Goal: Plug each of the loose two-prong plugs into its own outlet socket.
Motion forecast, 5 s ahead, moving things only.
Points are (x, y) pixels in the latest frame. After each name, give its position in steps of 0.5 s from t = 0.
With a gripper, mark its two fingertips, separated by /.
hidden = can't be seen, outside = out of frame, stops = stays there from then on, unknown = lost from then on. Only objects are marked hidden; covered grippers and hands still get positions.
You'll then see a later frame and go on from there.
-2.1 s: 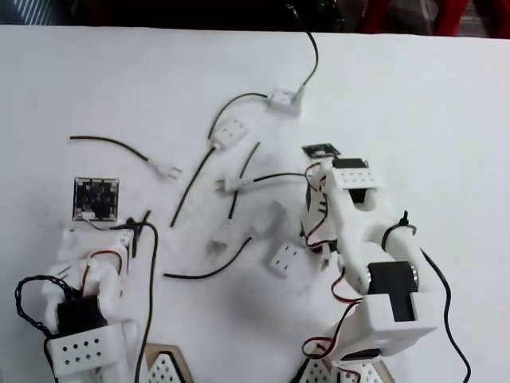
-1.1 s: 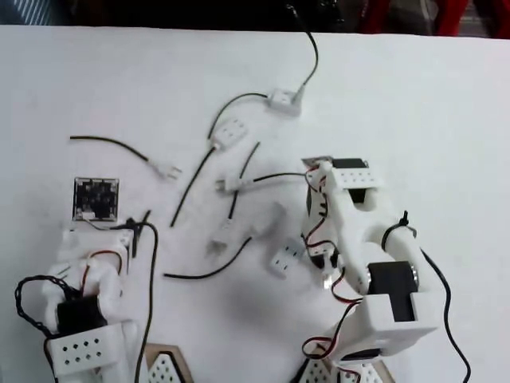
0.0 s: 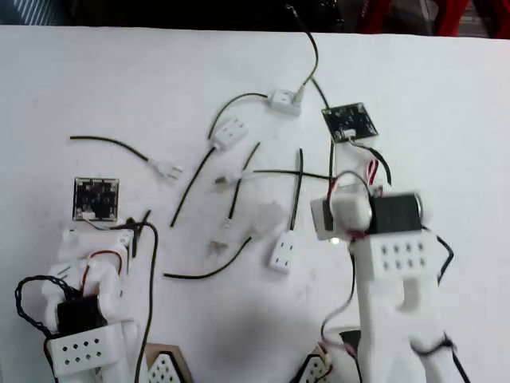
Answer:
white plug with black cord: (329, 169) (260, 144) (235, 174) (232, 206) (253, 223) (271, 208) (331, 184) (386, 181) (397, 180) stops
left gripper: (130, 218)/(139, 223) (127, 212)/(134, 212) (155, 202)/(171, 203) (175, 194)/(205, 205) (163, 191)/(203, 211) (127, 191)/(161, 201) (163, 203)/(190, 219) (228, 205)/(251, 223) (250, 208)/(270, 224) (252, 210)/(272, 225) (256, 211)/(272, 225)
right gripper: (328, 225)/(340, 223) (248, 194)/(262, 191) (225, 215)/(238, 210) (212, 232)/(225, 225) (219, 232)/(233, 226) (240, 210)/(257, 208) (296, 170)/(313, 175) (349, 155)/(362, 163) (359, 152)/(372, 160) stops

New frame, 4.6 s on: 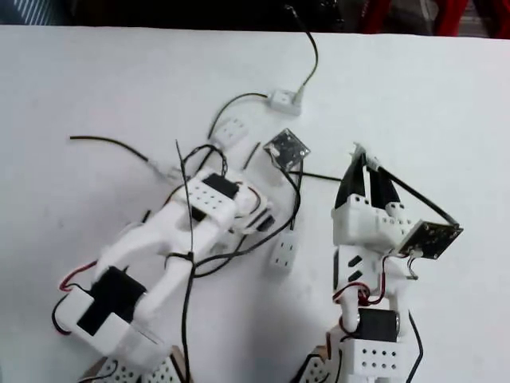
white plug with black cord: (397, 180) (395, 180) (394, 180) (394, 180) (394, 180) (353, 183) (286, 184) (220, 182) (209, 184) (207, 193) (206, 196)
white socket with black cord: (242, 239) (239, 233) hidden (134, 223) (160, 238) (176, 249) (175, 250) (175, 250) (175, 250) (173, 252) (171, 253)
left gripper: (253, 210)/(273, 225) (257, 211)/(272, 226) (243, 204)/(258, 219) (189, 201)/(206, 217) (163, 204)/(182, 220) (145, 202)/(168, 214) (126, 193)/(150, 201) (118, 184)/(141, 186) stops
right gripper: (359, 152)/(372, 160) (357, 152)/(370, 161) (356, 152)/(369, 161) (356, 152)/(369, 161) (356, 152)/(369, 161) (318, 165)/(333, 172) (260, 185)/(275, 185) (205, 202)/(219, 196) (198, 209)/(211, 201) (200, 219)/(212, 210) (199, 221)/(211, 213)

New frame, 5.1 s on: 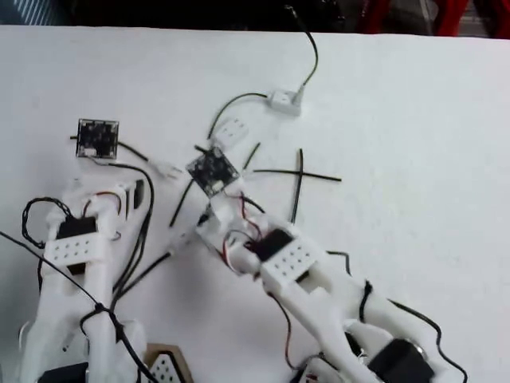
white plug with black cord: (206, 196) (205, 204) (200, 206) (195, 205) (191, 204) (183, 202) (177, 204) (237, 154) (312, 114) (341, 101) (324, 94)
white socket with black cord: (171, 253) (171, 253) (171, 253) (171, 255) (171, 256) (171, 256) (171, 256) (200, 190) (254, 121) (289, 108) (287, 124)
right gripper: (198, 221)/(210, 212) (196, 223)/(210, 216) (193, 225)/(206, 218) (192, 227)/(205, 219) (191, 229)/(204, 221) (193, 232)/(206, 224) (193, 233)/(206, 225) (234, 178)/(247, 172) (290, 130)/(302, 129) (319, 119)/(336, 122) (278, 135)/(301, 134)

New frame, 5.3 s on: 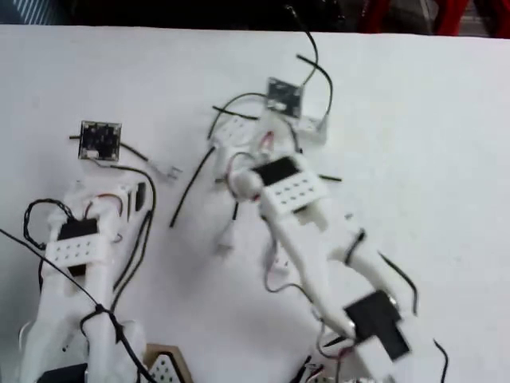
white plug with black cord: (265, 176) (265, 176) (265, 176) (266, 169) (266, 159) (274, 175) (327, 215) (336, 239) (337, 248) (338, 255) (336, 219)
right gripper: (222, 155)/(244, 146) (224, 172)/(243, 160) (227, 184)/(242, 170) (233, 186)/(243, 173) (237, 190)/(247, 188) (256, 215)/(270, 219) (317, 234)/(332, 226) (328, 260)/(342, 251) (327, 265)/(340, 256) (327, 271)/(341, 262) (330, 258)/(343, 251)

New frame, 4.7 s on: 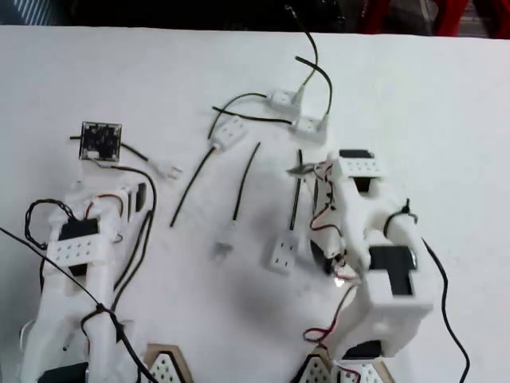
white plug with black cord: (339, 257) (335, 193) (299, 192) (264, 191) (236, 190) (247, 193) (259, 201) (299, 198) (361, 185) (422, 172) (437, 171)
left gripper: (119, 185)/(143, 186) (119, 185)/(143, 186) (130, 177)/(155, 180) (142, 169)/(167, 173) (159, 161)/(184, 168) (194, 173)/(219, 185) (211, 192)/(232, 205) (222, 202)/(241, 215) (236, 209)/(256, 224) (249, 215)/(272, 233) (258, 223)/(278, 241)
right gripper: (328, 274)/(342, 264) (331, 247)/(344, 242) (289, 243)/(303, 237) (247, 238)/(262, 232) (214, 234)/(229, 227) (214, 234)/(230, 226) (215, 236)/(232, 227) (251, 216)/(267, 210) (310, 181)/(324, 182) (368, 145)/(381, 153) (386, 138)/(398, 147)

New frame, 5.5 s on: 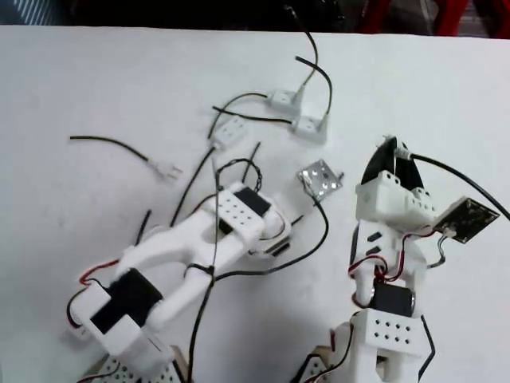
white plug with black cord: (440, 172) (440, 172) (429, 166) (344, 170) (285, 180) (255, 182) (245, 181) (238, 180) (233, 181) (235, 180) (251, 193)
white socket with black cord: (286, 226) (257, 213) (256, 213) (256, 213) (256, 213) (256, 213) (255, 210) (254, 206) (252, 205) (254, 205) (260, 205)
white plug with black cord: (234, 211) hidden (220, 206) stops
left gripper: (266, 231)/(281, 248) (234, 211)/(252, 231) (228, 195)/(249, 215) (193, 180)/(219, 195) (142, 198)/(171, 204) (133, 211)/(160, 215) (134, 214)/(161, 218) stops
right gripper: (393, 137)/(404, 146) (393, 137)/(404, 146) (368, 138)/(382, 147) (288, 176)/(304, 177) (240, 210)/(258, 206) (220, 220)/(237, 214) (215, 220)/(232, 214) (213, 222)/(229, 215) (212, 222)/(227, 215) (216, 221)/(230, 214) (226, 228)/(240, 221)

